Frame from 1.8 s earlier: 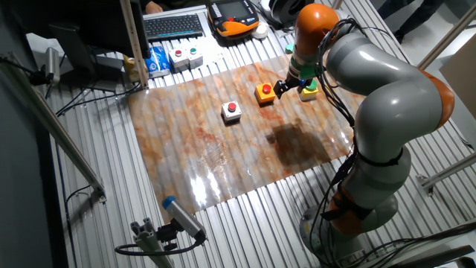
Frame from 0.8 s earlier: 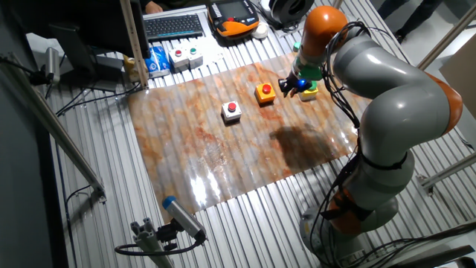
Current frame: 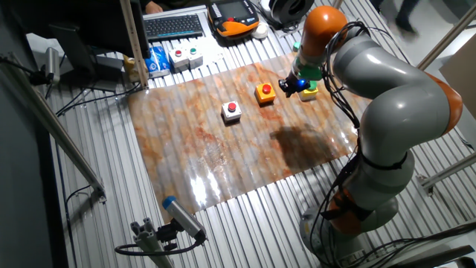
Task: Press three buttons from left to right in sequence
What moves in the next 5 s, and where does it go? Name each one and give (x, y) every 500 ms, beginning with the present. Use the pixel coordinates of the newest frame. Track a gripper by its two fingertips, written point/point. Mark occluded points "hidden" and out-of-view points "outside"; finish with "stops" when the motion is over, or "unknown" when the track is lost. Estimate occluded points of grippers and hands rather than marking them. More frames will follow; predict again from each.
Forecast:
gripper: (286, 95)/(286, 95) (286, 96)/(286, 96) (286, 96)/(286, 96) (290, 97)/(290, 97) (298, 97)/(298, 97) (305, 97)/(305, 97) (310, 99)/(310, 99) (313, 102)/(313, 102) (315, 105)/(315, 105) (317, 108)/(317, 108) (318, 110)/(318, 110)

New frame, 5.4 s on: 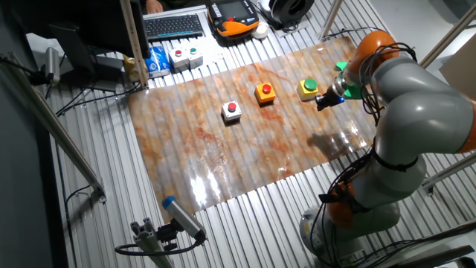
gripper: (317, 109)/(317, 109) (313, 104)/(313, 104) (309, 99)/(309, 99) (307, 97)/(307, 97) stops

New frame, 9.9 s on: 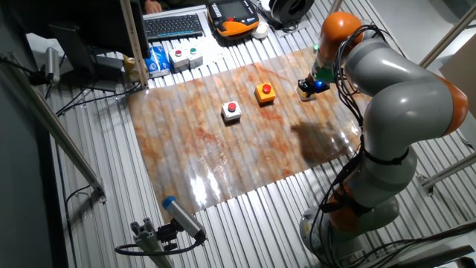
gripper: (306, 95)/(306, 95) (306, 95)/(306, 95) (305, 96)/(305, 96) (307, 95)/(307, 95) (310, 90)/(310, 90) (311, 83)/(311, 83) (312, 78)/(312, 78) stops

